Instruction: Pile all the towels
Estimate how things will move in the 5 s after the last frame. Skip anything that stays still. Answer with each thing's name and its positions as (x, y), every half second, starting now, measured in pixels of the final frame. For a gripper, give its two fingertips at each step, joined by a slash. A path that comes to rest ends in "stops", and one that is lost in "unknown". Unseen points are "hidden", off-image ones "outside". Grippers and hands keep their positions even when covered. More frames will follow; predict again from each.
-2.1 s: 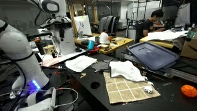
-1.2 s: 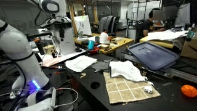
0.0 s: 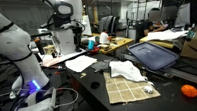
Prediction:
gripper: (78, 48)/(80, 44) (92, 53)/(95, 49) (101, 60)/(105, 55) (102, 66)/(107, 61) (105, 74)/(111, 69) (109, 73)/(114, 68) (109, 79)/(114, 74) (111, 79)/(116, 74) (112, 78)/(115, 75) (114, 76)/(114, 75) (111, 68)/(112, 68)

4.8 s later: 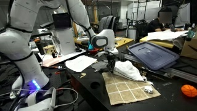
white towel with dark trim: (127, 71) (123, 67) (116, 65) (106, 62) (100, 61) (96, 56) (92, 48) (91, 42) (88, 43) (85, 44) (81, 45)
dark gray towel: (104, 66) (104, 66) (104, 66) (103, 66) (102, 66) (99, 65) stops
gripper: (113, 73)/(113, 72) (109, 60)/(109, 59) (103, 51)/(104, 50) (96, 48)/(96, 48) (89, 47)/(89, 47) (87, 41)/(87, 41) (89, 32)/(89, 32) (88, 24)/(88, 24) (84, 26)/(84, 26) (82, 28)/(82, 28) (80, 29)/(80, 29)

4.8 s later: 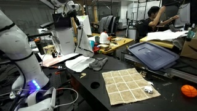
white towel with dark trim: (83, 44) (78, 45) (69, 48) (74, 52) (80, 56) (81, 58) (81, 60) (81, 61) (81, 61) (81, 61) (80, 63)
gripper: (81, 29)/(80, 29) (76, 30)/(75, 30) (66, 34)/(66, 34) (73, 38)/(73, 38) (79, 41)/(79, 41) (78, 45)/(78, 45) (77, 48)/(77, 48) (77, 53)/(77, 53) (78, 53)/(78, 53) (79, 53)/(79, 53) (81, 52)/(81, 51)

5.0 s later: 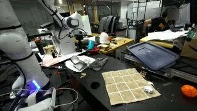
dark gray towel: (98, 64) (98, 64) (98, 64) (98, 64) (98, 64) (98, 64) (98, 64) (96, 62) (86, 54) (76, 51) (78, 55)
gripper: (81, 52)/(81, 51) (88, 53)/(89, 50) (91, 53)/(94, 49) (94, 56)/(97, 52) (99, 60)/(101, 56) (102, 64)/(103, 59) (102, 65)/(103, 62) (99, 61)/(99, 60) (88, 50)/(88, 49) (76, 45)/(76, 45) (78, 51)/(78, 50)

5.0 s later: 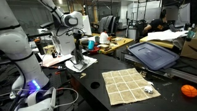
dark gray towel: (78, 55) (80, 64) (79, 70) stops
beige checked towel: (128, 87) (128, 87) (128, 87) (128, 87) (128, 87) (128, 87) (128, 87) (127, 85) (125, 83) (123, 80) (108, 69)
crumpled white wad: (148, 89) (148, 89) (148, 89) (148, 89) (148, 89) (148, 89) (148, 89) (146, 88) (143, 86) (140, 83) (121, 69)
gripper: (78, 51)/(78, 50) (81, 57)/(81, 56) (80, 57)/(81, 54) (83, 56)/(85, 53) (88, 59)/(92, 55) (101, 65)/(105, 61) (110, 72)/(114, 67) (116, 78)/(120, 73) (119, 81)/(121, 78) (116, 74)/(116, 73) (101, 60)/(101, 60)

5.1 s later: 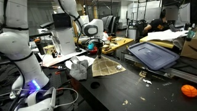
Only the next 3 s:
beige checked towel: (106, 67) (90, 57) (78, 53) (75, 60) stops
crumpled white wad: (119, 68) (100, 57) hidden hidden hidden hidden hidden
gripper: (100, 58)/(100, 58) (85, 49)/(85, 48) (74, 47)/(74, 47) (75, 49)/(75, 47) (73, 49)/(74, 46) (80, 45)/(80, 43) (94, 41)/(95, 39)

